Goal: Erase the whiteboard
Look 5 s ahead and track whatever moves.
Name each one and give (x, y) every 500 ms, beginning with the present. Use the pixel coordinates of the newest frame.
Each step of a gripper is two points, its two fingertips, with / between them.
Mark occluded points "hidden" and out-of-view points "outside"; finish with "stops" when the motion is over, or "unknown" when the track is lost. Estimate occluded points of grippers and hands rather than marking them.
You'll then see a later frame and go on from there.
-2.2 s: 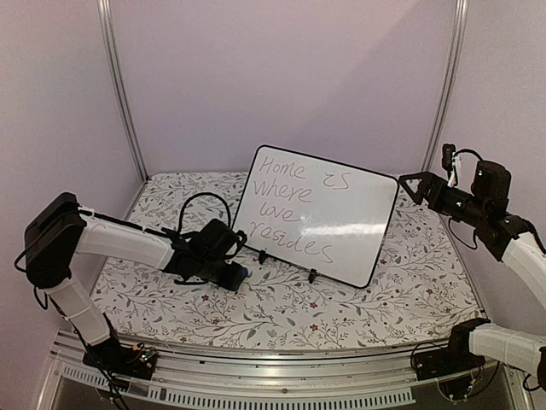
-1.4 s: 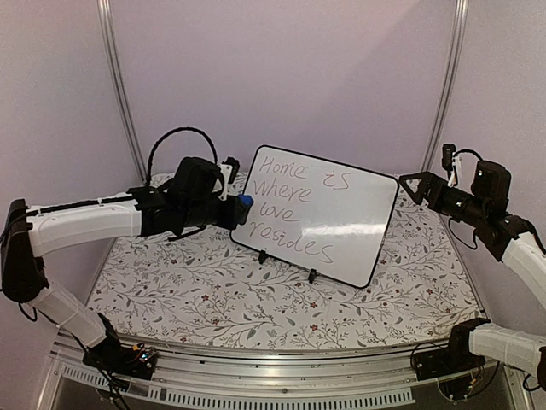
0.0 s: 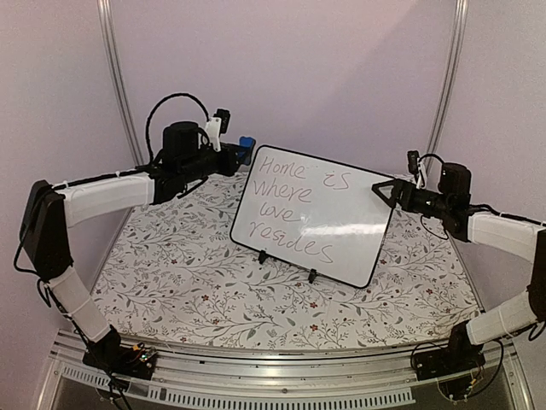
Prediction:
blue eraser: (247, 150) (250, 164) (247, 162) (242, 163) (238, 164) (239, 162) (237, 165) (237, 169) (240, 171) stops
black-framed whiteboard: (314, 213) (313, 213) (308, 214) (306, 214) (306, 214) (302, 221) (301, 225) stops
robot's left gripper: (242, 150)/(247, 151) (246, 164)/(251, 165) (243, 161)/(247, 162) (239, 164)/(244, 165) (233, 163)/(238, 164) (235, 158)/(240, 159) (230, 165)/(235, 166) (232, 169)/(237, 171) (234, 168)/(239, 170) stops
robot's right gripper: (375, 186)/(389, 191) (370, 189)/(376, 190) (371, 196)/(371, 196) (367, 196)/(368, 196) (364, 190)/(364, 190) (359, 194)/(359, 194) (361, 198)/(361, 198) stops

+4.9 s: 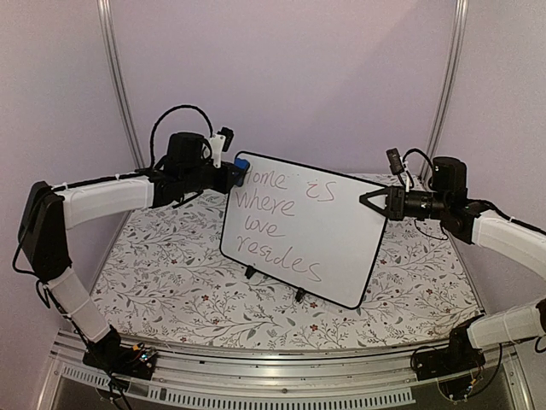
blue eraser: (241, 173) (241, 179) (242, 183) (243, 184) (244, 181) (243, 186) (242, 191) (243, 182) (243, 174) (239, 188) (239, 184)
robot's left gripper: (236, 171)/(241, 173) (237, 178)/(242, 180) (238, 184)/(243, 185) (239, 181)/(244, 182) (241, 170)/(246, 171) (238, 185)/(243, 185) (237, 193)/(241, 194) (237, 176)/(242, 177) (239, 170)/(244, 170) (232, 190)/(237, 190) (233, 185)/(238, 185)

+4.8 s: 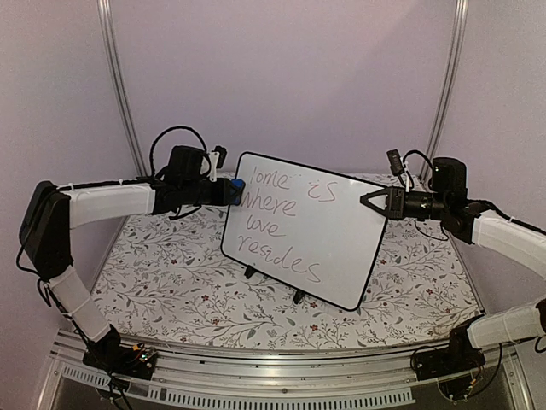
blue eraser: (237, 191) (242, 172) (243, 171) (241, 183) (243, 180) (246, 174) (245, 185) (243, 195) (250, 171) (247, 184) (244, 190)
robot's left gripper: (232, 191)/(237, 191) (237, 171)/(242, 171) (238, 164)/(244, 165) (235, 188)/(240, 188) (239, 181)/(244, 182) (242, 170)/(247, 171) (240, 187)/(245, 188) (239, 194)/(244, 195) (246, 170)/(251, 171) (243, 181)/(248, 182) (238, 195)/(243, 195)

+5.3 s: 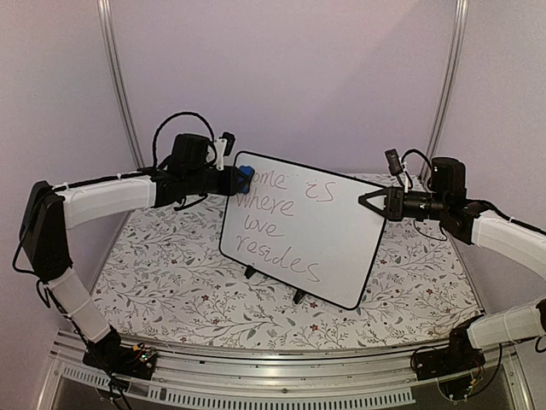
blue eraser: (246, 179) (248, 179) (248, 191) (249, 194) (249, 193) (250, 192) (253, 180) (251, 189) (253, 183) (254, 180) (251, 191)
robot's left gripper: (241, 179)/(246, 179) (245, 175)/(250, 175) (245, 194)/(250, 194) (248, 180)/(253, 181) (249, 180)/(254, 181) (246, 192)/(251, 193) (250, 176)/(255, 177) (247, 191)/(252, 192) (248, 189)/(253, 189) (251, 179)/(256, 179) (247, 195)/(252, 195)

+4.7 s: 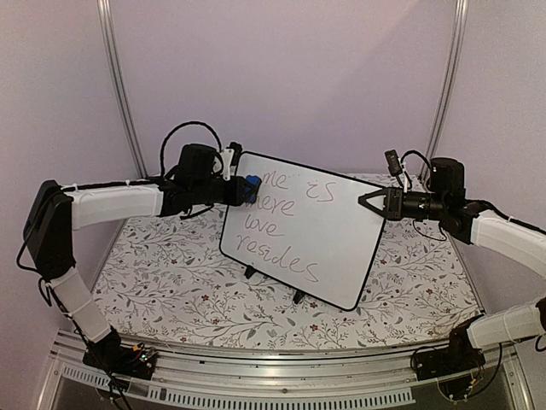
robot's left gripper: (249, 189)/(253, 190) (247, 194)/(252, 194) (252, 175)/(257, 175) (252, 190)/(256, 190) (249, 196)/(254, 196) (254, 179)/(259, 180) (251, 188)/(256, 188) (250, 189)/(255, 189) (254, 176)/(259, 176) (252, 192)/(257, 192) (252, 189)/(257, 190)

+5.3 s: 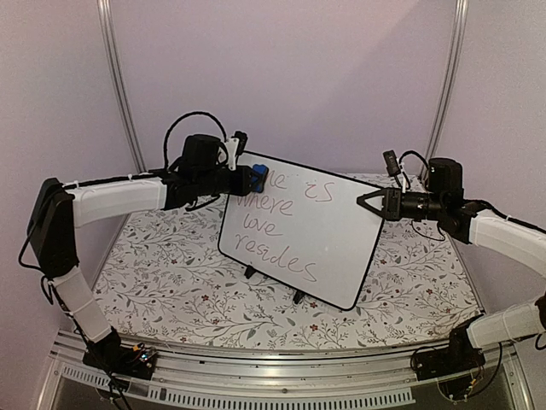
blue eraser: (258, 178) (257, 190) (257, 190) (260, 182) (259, 187) (259, 189) (260, 191) (261, 188) (263, 181) (265, 178) (260, 193)
robot's left gripper: (256, 178)/(261, 179) (254, 190)/(258, 190) (252, 193)/(257, 194) (258, 178)/(263, 179) (251, 196)/(256, 196) (255, 188)/(260, 189) (259, 178)/(264, 178) (254, 200)/(259, 200) (259, 181)/(264, 181) (261, 178)/(266, 179) (257, 192)/(262, 193)

